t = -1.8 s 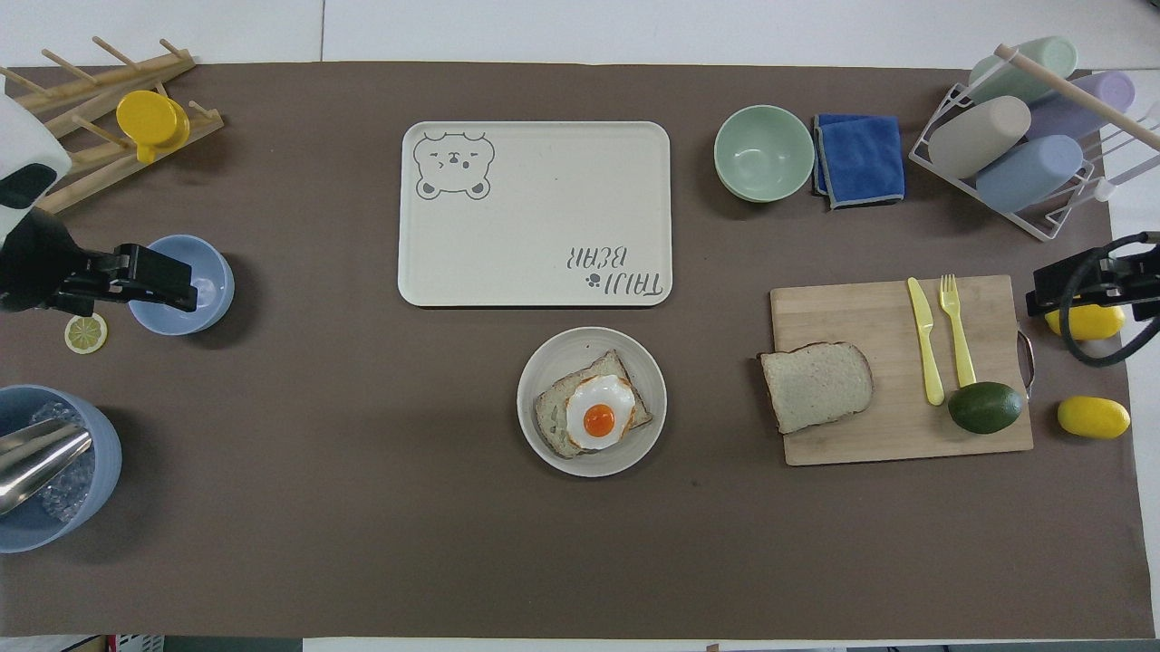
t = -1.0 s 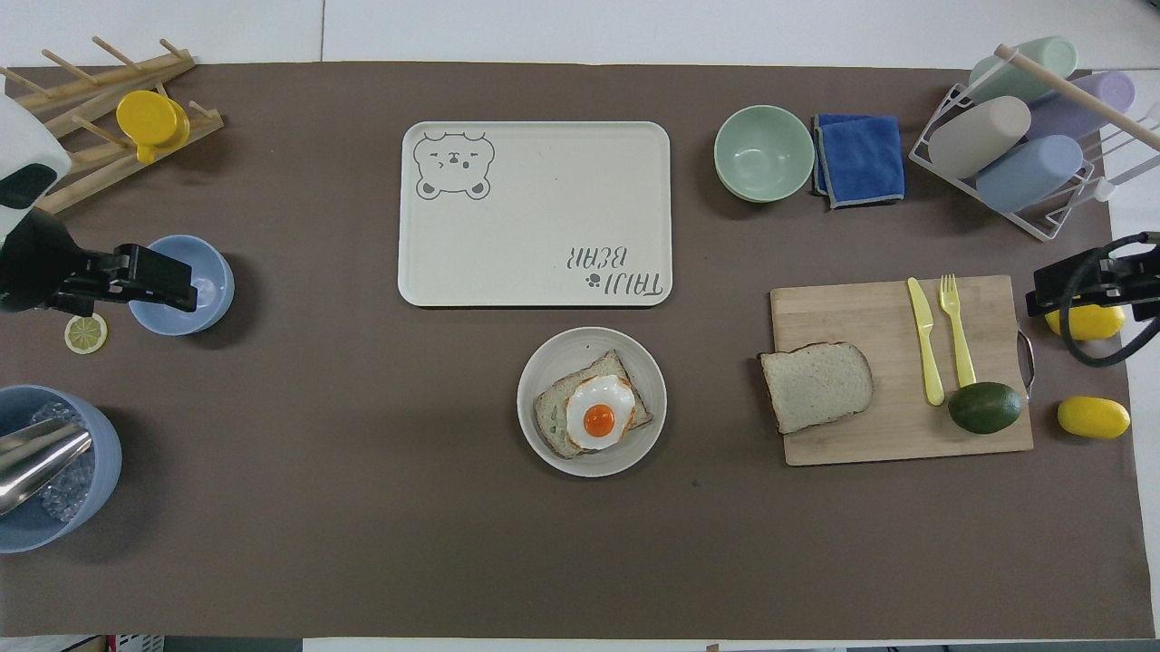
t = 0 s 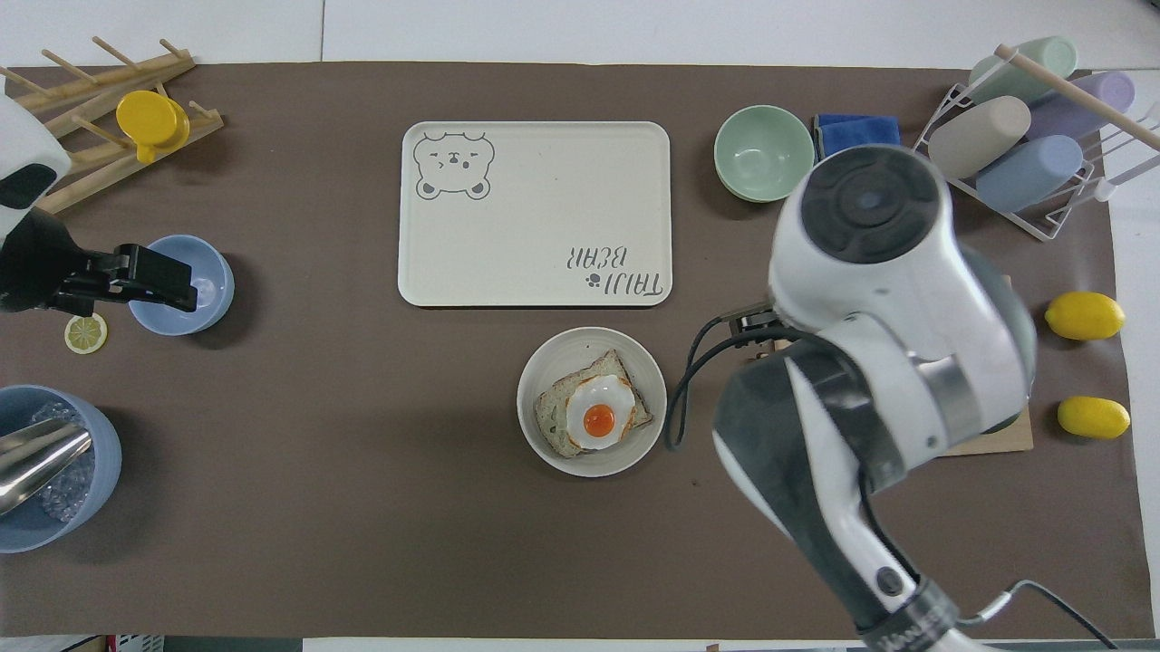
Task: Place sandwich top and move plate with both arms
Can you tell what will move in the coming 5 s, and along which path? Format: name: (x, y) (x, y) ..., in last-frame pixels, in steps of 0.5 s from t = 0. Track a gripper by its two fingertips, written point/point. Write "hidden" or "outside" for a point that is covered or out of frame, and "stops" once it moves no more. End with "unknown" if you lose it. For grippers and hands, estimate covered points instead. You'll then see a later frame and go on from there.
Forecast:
plain bread slice: hidden (816, 386) (816, 386) (816, 386) (816, 385) (776, 376) (675, 370) (603, 385) (597, 381) stops
robot's left gripper: (182, 296)/(84, 302) (182, 296)/(84, 302) (182, 296)/(84, 302) (182, 296)/(84, 302) (182, 296)/(84, 302) (182, 296)/(84, 302) (182, 296)/(84, 302) (182, 296)/(84, 302) (182, 296)/(84, 302) (186, 303)/(88, 309) (342, 362)/(259, 369)
robot's right gripper: (796, 339)/(722, 360) (787, 367)/(725, 390) (795, 383)/(748, 402) (806, 389)/(759, 408) (808, 393)/(770, 409) (793, 392)/(784, 396) (654, 387)/(647, 390) (594, 399)/(587, 401) (577, 402)/(538, 413) (660, 325)/(586, 328) (966, 289)/(877, 289)

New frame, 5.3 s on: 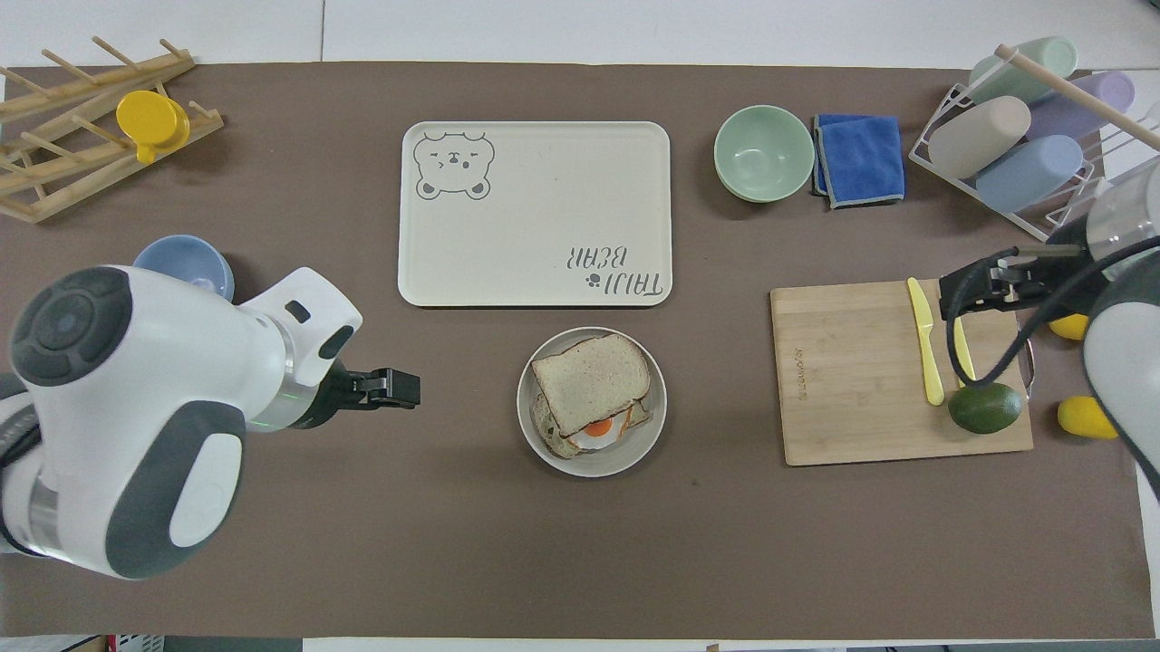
plain bread slice: (591, 382) (591, 382) (591, 382) (591, 382) (591, 382) (595, 383) (600, 370) (564, 299) (548, 201) stops
round white plate: (591, 400) (591, 400) (591, 400) (591, 400) (591, 400) (590, 398) (579, 378) (544, 308) (530, 210) stops
bread slice with fried egg: (593, 406) (593, 406) (593, 406) (593, 406) (593, 406) (592, 405) (582, 389) (546, 322) (534, 223) stops
robot's left gripper: (439, 403)/(366, 409) (520, 424)/(463, 432) (537, 418)/(497, 427) (538, 420)/(508, 428) (535, 422)/(521, 426) (529, 422)/(527, 423) (509, 393)/(506, 394) (445, 278)/(442, 279) (458, 222)/(455, 223) (460, 222)/(458, 222) (453, 206)/(420, 219)
robot's right gripper: (1070, 321)/(972, 320) (1085, 346)/(991, 346) (1089, 348)/(997, 352) (1092, 343)/(999, 347) (1086, 337)/(992, 342) (1085, 337)/(991, 343) (1075, 342)/(981, 349) (1064, 346)/(971, 354) (1064, 346)/(971, 354) (1077, 333)/(983, 338) (1107, 329)/(1011, 330)

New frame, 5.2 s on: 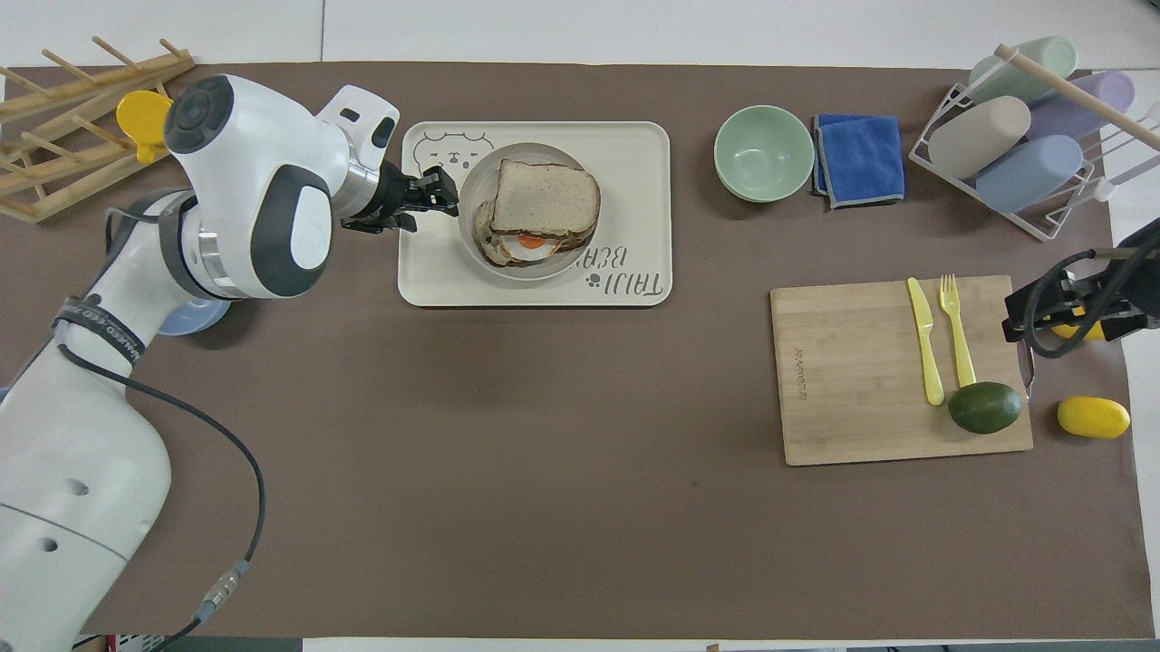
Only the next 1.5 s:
robot's left gripper: (421, 191)/(372, 212) (252, 192)/(174, 220) (192, 297)/(95, 313) (154, 291)/(57, 308)

